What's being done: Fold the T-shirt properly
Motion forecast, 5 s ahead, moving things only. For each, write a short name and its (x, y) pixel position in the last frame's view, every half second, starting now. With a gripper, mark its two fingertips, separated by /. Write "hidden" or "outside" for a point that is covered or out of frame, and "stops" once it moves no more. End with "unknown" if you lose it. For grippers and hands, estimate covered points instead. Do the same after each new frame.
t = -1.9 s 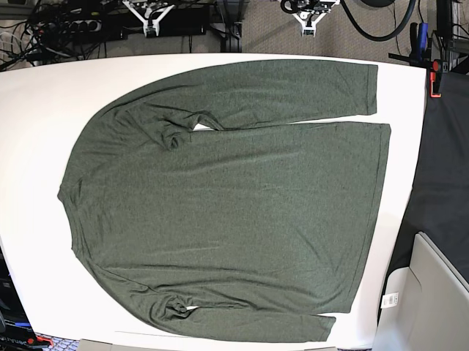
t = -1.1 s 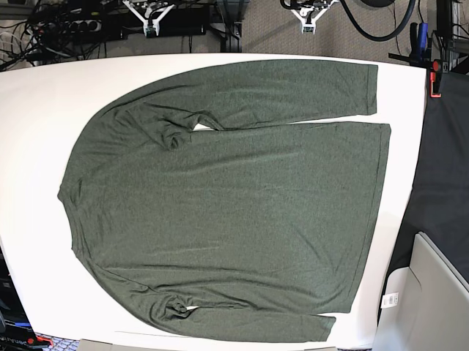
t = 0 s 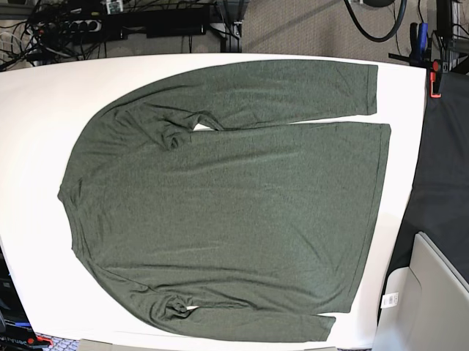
robot's left gripper: outside outside (378, 30)/(377, 30) (376, 73)/(375, 74) (379, 85)/(364, 87) (382, 91)/(361, 93) (374, 84)/(355, 88) (367, 86)/(366, 87) (363, 83)/(362, 83) stops
robot's right gripper: outside (98, 10)/(97, 10) (75, 40)/(74, 40) (71, 60)/(70, 60) (74, 83)/(61, 86) (70, 97)/(57, 99) (70, 98)/(57, 100) (75, 103)/(63, 103) (101, 102)/(90, 101) (117, 104)/(100, 97) (119, 121)/(105, 111)

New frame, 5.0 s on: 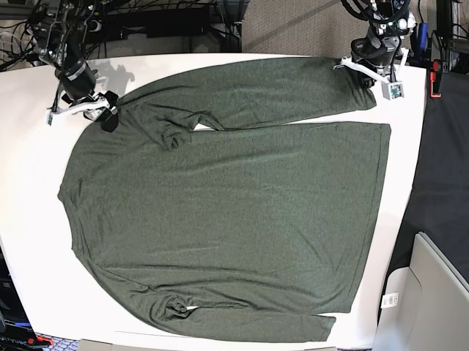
dark green long-sleeved T-shirt: (229, 198) (229, 198) (225, 193) (217, 196) (213, 200) (212, 205) stops
robot's left gripper: (363, 83)/(362, 83) (363, 83)/(362, 83) (369, 70)/(368, 70) (374, 70)/(373, 70) (379, 133)/(378, 133) (374, 136)/(372, 136) (389, 121)/(369, 125) (370, 101)/(351, 108) (362, 111)/(345, 118) (343, 123)/(343, 123) (370, 91)/(369, 91)
robot's right gripper: (119, 121)/(105, 111) (116, 123)/(114, 122) (99, 91)/(99, 91) (89, 82)/(89, 82) (84, 126)/(83, 126) (87, 133)/(87, 133) (88, 133)/(87, 133) (88, 130)/(87, 130) (88, 130)/(87, 129) (89, 127)/(88, 126) (88, 114)/(88, 114)

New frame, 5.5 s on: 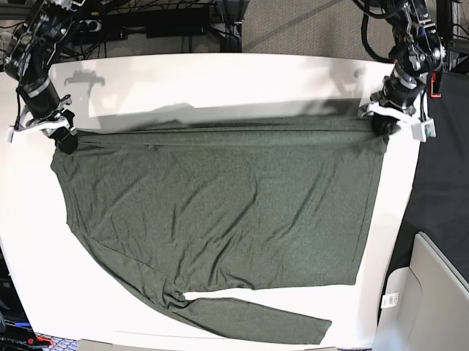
dark green long-sleeved T-shirt: (215, 209) (218, 222) (218, 226) (218, 226) (217, 226) (217, 226) (217, 226) (219, 223) (217, 199) (212, 175) (210, 169)
robot's left gripper: (379, 130)/(378, 131) (368, 168)/(367, 168) (367, 165)/(361, 170) (377, 135)/(363, 143) (360, 138)/(348, 148) (353, 150)/(353, 150) (353, 149)/(353, 149) (353, 145)/(353, 145) (359, 119)/(358, 119) (372, 95)/(371, 95) (369, 82)/(368, 82)
robot's right gripper: (76, 147)/(75, 146) (74, 184)/(74, 183) (86, 192)/(84, 189) (84, 169)/(78, 162) (83, 152)/(77, 144) (83, 150)/(77, 143) (86, 162)/(81, 154) (83, 164)/(83, 164) (70, 120)/(70, 120) (48, 90)/(47, 89) (47, 86)/(47, 86)

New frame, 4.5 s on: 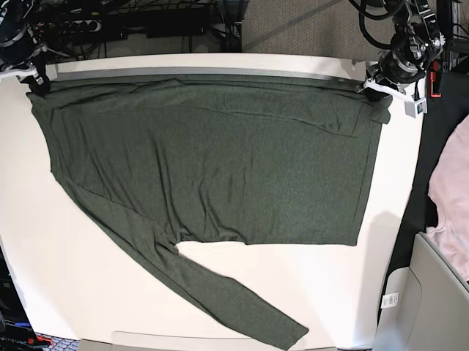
dark green long-sleeved T-shirt: (212, 175) (210, 169) (207, 167) (203, 165) stops
robot's left gripper: (372, 95)/(371, 95) (369, 82)/(368, 82) (390, 79)/(383, 83) (389, 88)/(383, 91) (389, 88)/(382, 92) (387, 113)/(380, 116) (379, 143)/(372, 146) (371, 176)/(361, 184) (367, 206)/(354, 217) (356, 203)/(343, 213) (326, 208)/(324, 209)
robot's right gripper: (48, 90)/(47, 89) (47, 86)/(47, 86) (46, 86)/(46, 85) (43, 78)/(42, 77) (62, 83)/(59, 77) (78, 65)/(74, 59) (120, 111)/(112, 112) (57, 190)/(47, 191) (44, 219)/(35, 219) stops

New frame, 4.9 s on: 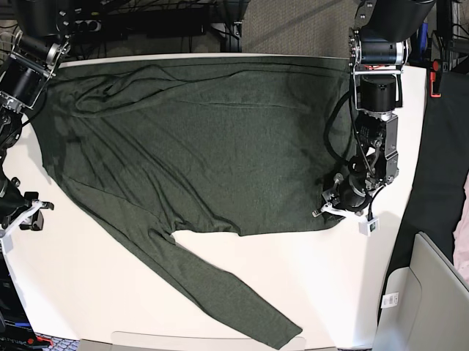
dark green long-sleeved T-shirt: (200, 163) (200, 162) (200, 161) (200, 161) (200, 157) (201, 154) (198, 137) (196, 130) (193, 126) stops
robot's left gripper: (330, 207)/(323, 211) (343, 203)/(342, 203) (341, 197)/(339, 198) (340, 197)/(339, 198) (341, 198)/(340, 198) (354, 189)/(353, 189) (370, 166)/(369, 166) (367, 149)/(366, 149) (364, 127)/(363, 127) (353, 119)/(349, 120) (358, 121)/(346, 124)
robot's right gripper: (43, 222)/(34, 221) (71, 224)/(62, 224) (102, 223)/(84, 227) (110, 210)/(96, 213) (109, 201)/(108, 202) (97, 189)/(96, 189) (72, 159)/(71, 159) (57, 137)/(56, 137) (58, 122)/(57, 122) (50, 117)/(49, 117) (44, 122)/(43, 122)

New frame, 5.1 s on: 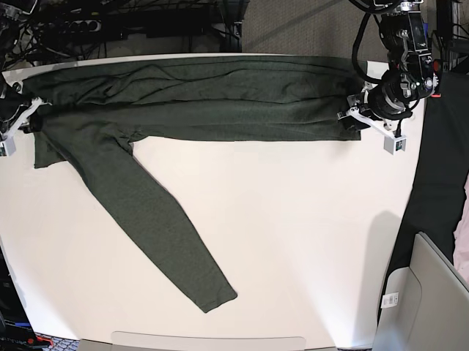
dark green long-sleeved T-shirt: (190, 123) (190, 123) (190, 123) (190, 122) (190, 121) (189, 117) (188, 111) stops
robot's left gripper: (357, 121)/(346, 124) (358, 123)/(346, 126) (360, 124)/(345, 128) (360, 124)/(345, 128) (371, 129)/(355, 134) (384, 129)/(370, 136) (381, 129)/(367, 136) (377, 127)/(363, 134) (373, 127)/(359, 134) (372, 122)/(359, 129) (372, 123)/(359, 130)
robot's right gripper: (41, 122)/(37, 123) (52, 150)/(36, 150) (89, 218)/(74, 220) (126, 213)/(111, 215) (143, 204)/(142, 205) (168, 183)/(167, 184) (175, 124)/(175, 126) (204, 90)/(203, 92) (178, 106)/(158, 133) (150, 176)/(126, 190) (173, 176)/(150, 187)

